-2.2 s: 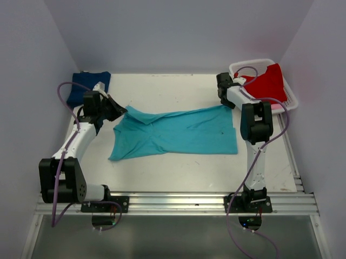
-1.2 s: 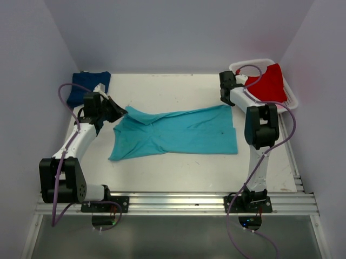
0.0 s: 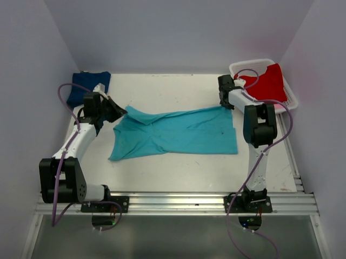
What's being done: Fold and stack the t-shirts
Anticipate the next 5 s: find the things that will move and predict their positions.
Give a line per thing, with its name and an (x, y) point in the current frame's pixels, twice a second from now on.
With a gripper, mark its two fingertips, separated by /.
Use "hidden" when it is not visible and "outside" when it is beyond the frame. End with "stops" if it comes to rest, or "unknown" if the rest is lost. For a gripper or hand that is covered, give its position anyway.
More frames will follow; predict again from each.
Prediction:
robot's left gripper: (126, 112)/(126, 112) (122, 109)/(122, 109) (121, 115)/(121, 115) (122, 132)/(122, 132) (121, 140)/(121, 140) (112, 145)/(124, 136) (128, 133)/(128, 133) (128, 137)/(128, 137) (134, 118)/(134, 118) (146, 101)/(146, 101) (153, 92)/(154, 90)
robot's right gripper: (230, 107)/(230, 107) (238, 100)/(238, 100) (240, 117)/(240, 117) (242, 122)/(242, 122) (239, 131)/(239, 131) (236, 131)/(243, 134) (229, 127)/(229, 127) (227, 131)/(227, 131) (217, 151)/(217, 151) (208, 166)/(208, 166) (194, 180)/(194, 180)

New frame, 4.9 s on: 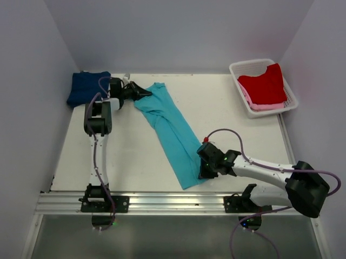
robot's left gripper: (151, 94)/(152, 94) (157, 89)/(157, 85) (136, 49)/(146, 49) (123, 108)/(134, 106) (121, 121)/(132, 119) (121, 123)/(132, 121) (133, 132)/(133, 132) (145, 107)/(145, 107) (154, 92)/(154, 92) (159, 101)/(159, 101) (164, 97)/(164, 97)
robot's right gripper: (199, 177)/(199, 177) (182, 180)/(182, 180) (159, 137)/(173, 131) (160, 100)/(164, 98) (154, 113)/(154, 113) (155, 114)/(157, 114) (167, 119)/(167, 119) (188, 139)/(188, 139) (195, 155)/(195, 155) (195, 165)/(195, 165) (178, 179)/(178, 179)

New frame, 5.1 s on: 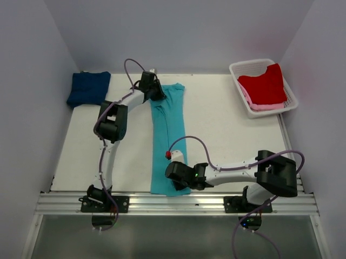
robot's left gripper: (165, 97)/(165, 97) (167, 98)/(168, 98) (146, 70)/(155, 69) (148, 120)/(148, 120) (149, 119)/(149, 119) (155, 118)/(155, 118) (159, 109)/(159, 109) stops
robot's right gripper: (175, 184)/(175, 184) (173, 192)/(173, 192) (168, 149)/(173, 147) (168, 100)/(168, 100) (172, 107)/(172, 107) stops

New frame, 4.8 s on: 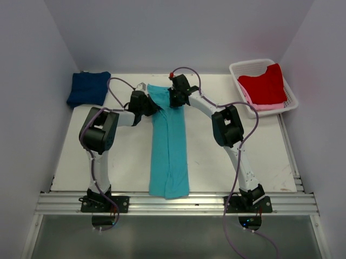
turquoise t-shirt: (169, 142) (168, 142) (168, 142) (169, 142) (171, 144) (171, 144) (171, 143) (170, 142) (169, 129) stops
robot's left gripper: (160, 108)/(160, 108) (155, 103)/(155, 103) (148, 115)/(156, 111) (151, 108)/(151, 108) (130, 113)/(142, 112) (138, 127)/(140, 127) (139, 128)/(140, 128) (139, 129)/(139, 129) (139, 129)/(140, 129) (133, 127)/(144, 127) (144, 157)/(153, 157)
robot's right gripper: (171, 107)/(171, 107) (171, 107)/(171, 107) (171, 107)/(171, 107) (171, 108)/(171, 108) (176, 104)/(182, 103) (174, 102)/(174, 102) (177, 106)/(177, 106) (173, 100)/(173, 100) (169, 89)/(169, 89) (179, 78)/(184, 78) (186, 151)/(195, 151)

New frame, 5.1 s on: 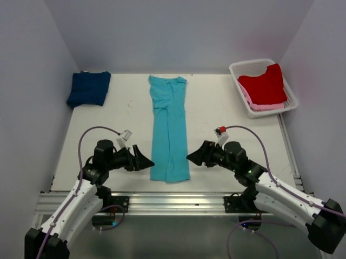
turquoise t-shirt: (169, 129) (169, 129) (169, 129) (169, 129) (169, 129) (169, 127) (169, 119) (169, 115) (168, 111) stops
robot's left gripper: (146, 164)/(154, 164) (143, 181)/(152, 178) (147, 177)/(154, 173) (151, 176)/(157, 173) (154, 177)/(154, 177) (153, 169)/(153, 169) (150, 156)/(150, 156) (154, 134)/(154, 134) (151, 121)/(151, 121) (137, 93)/(151, 90) (139, 121)/(153, 118)
robot's right gripper: (187, 157)/(196, 156) (188, 179)/(197, 181) (187, 177)/(194, 179) (182, 173)/(190, 175) (186, 174)/(186, 174) (184, 173)/(184, 173) (186, 152)/(186, 152) (187, 134)/(187, 134) (183, 116)/(183, 116) (187, 103)/(201, 104) (186, 120)/(196, 121)

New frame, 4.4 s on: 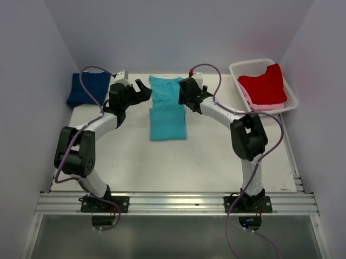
turquoise t-shirt: (168, 109) (168, 109) (168, 109) (168, 109) (168, 110) (168, 115) (172, 128) (173, 122) (172, 114) (173, 106) (174, 104)
robot's left gripper: (137, 94)/(151, 91) (138, 116)/(152, 113) (151, 137)/(161, 134) (151, 137)/(161, 134) (154, 136)/(162, 133) (157, 147)/(157, 147) (158, 153)/(158, 153) (157, 133)/(157, 133) (155, 107)/(155, 107) (145, 80)/(159, 76) (145, 90)/(159, 88)
robot's right gripper: (185, 99)/(198, 100) (188, 116)/(200, 117) (176, 133)/(185, 135) (180, 134)/(190, 136) (181, 134)/(187, 135) (185, 141)/(185, 141) (185, 149)/(185, 149) (191, 126)/(191, 126) (188, 107)/(188, 107) (185, 85)/(201, 87) (183, 85)/(183, 85)

